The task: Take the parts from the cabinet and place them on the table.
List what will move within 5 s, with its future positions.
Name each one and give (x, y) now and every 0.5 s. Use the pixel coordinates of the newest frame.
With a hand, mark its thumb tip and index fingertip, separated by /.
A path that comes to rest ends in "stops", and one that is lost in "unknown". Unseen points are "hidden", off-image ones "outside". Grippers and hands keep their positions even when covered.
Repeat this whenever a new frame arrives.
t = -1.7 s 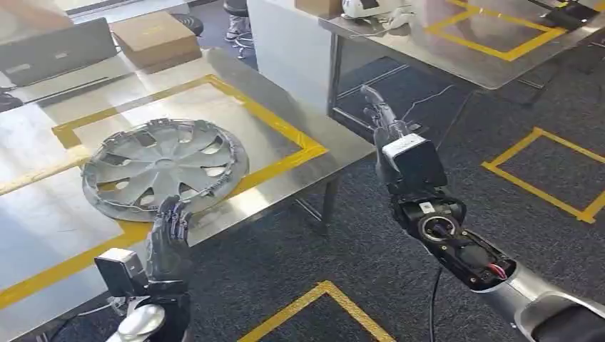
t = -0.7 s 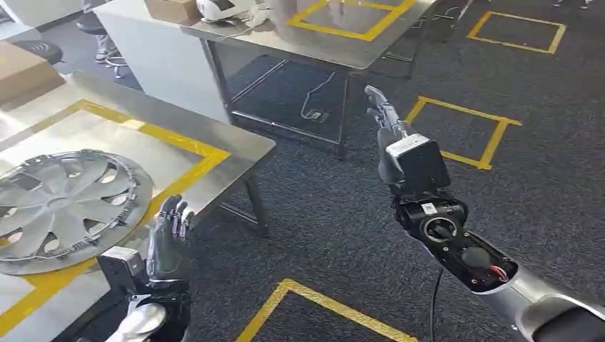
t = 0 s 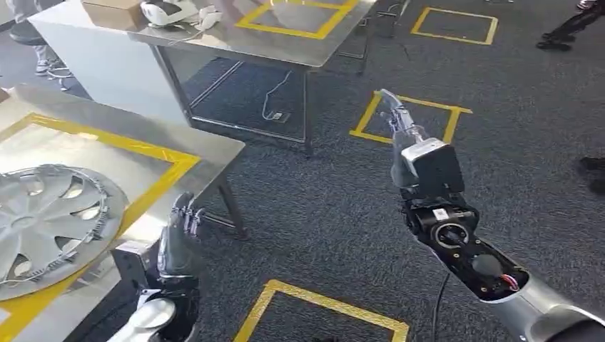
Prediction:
right robot hand: (399, 133)/(380, 90) (387, 132)/(369, 89) (402, 133)/(384, 92) (400, 133)/(382, 92) (393, 133)/(375, 92) (389, 133)/(370, 92) (399, 133)/(379, 92) (402, 133)/(382, 92) (400, 133)/(382, 92) (401, 132)/(383, 92) (412, 132)/(394, 91)

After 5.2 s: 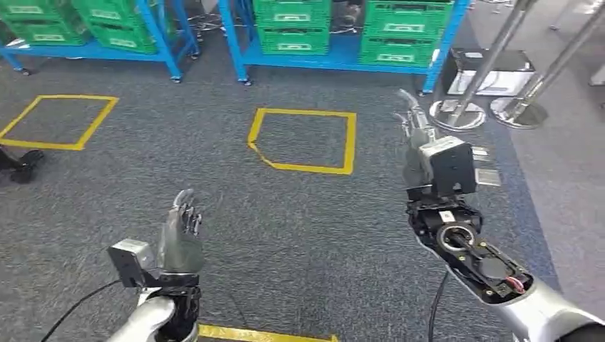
left robot hand: (173, 212)/(192, 191) (160, 214)/(179, 194) (159, 214)/(178, 194) (162, 213)/(181, 192) (163, 213)/(183, 193) (163, 215)/(182, 194) (163, 216)/(182, 195) (170, 215)/(190, 195) (168, 215)/(187, 195) stops
right robot hand: (417, 132)/(399, 91) (407, 126)/(388, 85) (409, 126)/(389, 86) (414, 127)/(394, 87) (420, 129)/(401, 89) (419, 129)/(402, 89) (416, 128)/(400, 88) (427, 130)/(411, 90) (425, 129)/(408, 89) (422, 128)/(405, 89) (419, 128)/(402, 89)

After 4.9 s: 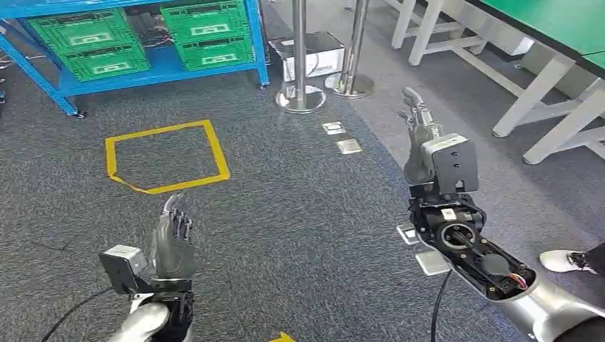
left robot hand: (164, 215)/(183, 195) (162, 216)/(181, 196) (164, 217)/(183, 196) (157, 217)/(176, 196) (158, 217)/(178, 195) (163, 216)/(181, 195) (153, 220)/(174, 198) (157, 219)/(177, 198) (161, 219)/(181, 198) stops
right robot hand: (420, 128)/(403, 89) (419, 129)/(403, 88) (421, 130)/(405, 90) (410, 128)/(395, 89) (413, 129)/(398, 89) (428, 133)/(413, 94) (413, 129)/(396, 89) (421, 128)/(405, 87) (430, 127)/(413, 86) (433, 126)/(417, 84) (436, 127)/(420, 84)

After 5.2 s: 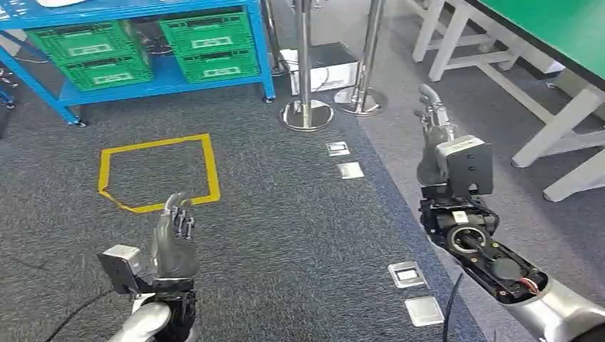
right robot hand: (437, 128)/(421, 86) (439, 131)/(422, 89) (429, 131)/(413, 89) (428, 129)/(412, 88) (433, 130)/(416, 88) (420, 128)/(404, 87) (424, 127)/(408, 85) (434, 128)/(418, 86) (439, 130)/(423, 87) (446, 127)/(431, 84) (486, 124)/(475, 78)

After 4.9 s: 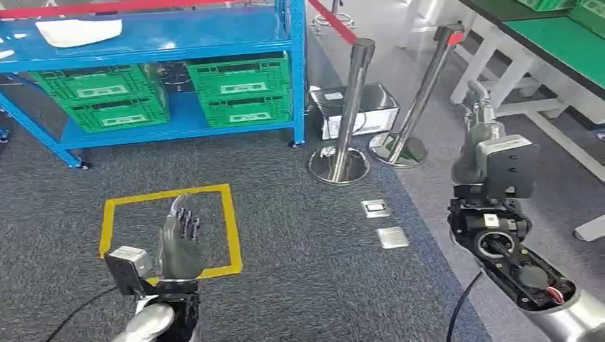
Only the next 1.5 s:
left robot hand: (171, 217)/(190, 195) (158, 225)/(178, 201) (155, 227)/(175, 203) (152, 230)/(172, 205)
right robot hand: (479, 126)/(468, 81) (514, 115)/(503, 65) (557, 118)/(547, 59) (591, 121)/(582, 55)

